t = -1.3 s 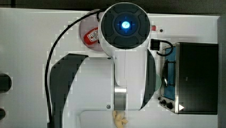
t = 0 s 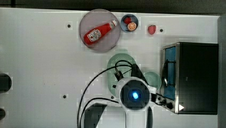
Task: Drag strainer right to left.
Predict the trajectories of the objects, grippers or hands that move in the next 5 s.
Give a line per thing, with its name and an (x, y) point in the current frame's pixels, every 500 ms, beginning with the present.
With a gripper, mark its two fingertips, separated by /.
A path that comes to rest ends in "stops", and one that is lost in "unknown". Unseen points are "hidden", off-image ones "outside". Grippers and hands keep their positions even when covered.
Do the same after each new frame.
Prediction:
green oval strainer: (122, 76) (122, 76) (122, 76) (120, 74) (120, 74) (109, 76) (98, 78) (90, 78) (80, 76) (64, 75) (53, 76)
gripper: (129, 96)/(120, 79) (127, 89)/(124, 73) (119, 85)/(117, 71) (114, 86)/(112, 72) (110, 83)/(109, 69) (100, 84)/(100, 69) (85, 88)/(84, 74) (80, 86)/(79, 72) (72, 86)/(72, 71) (54, 82)/(54, 68) (43, 85)/(43, 71)

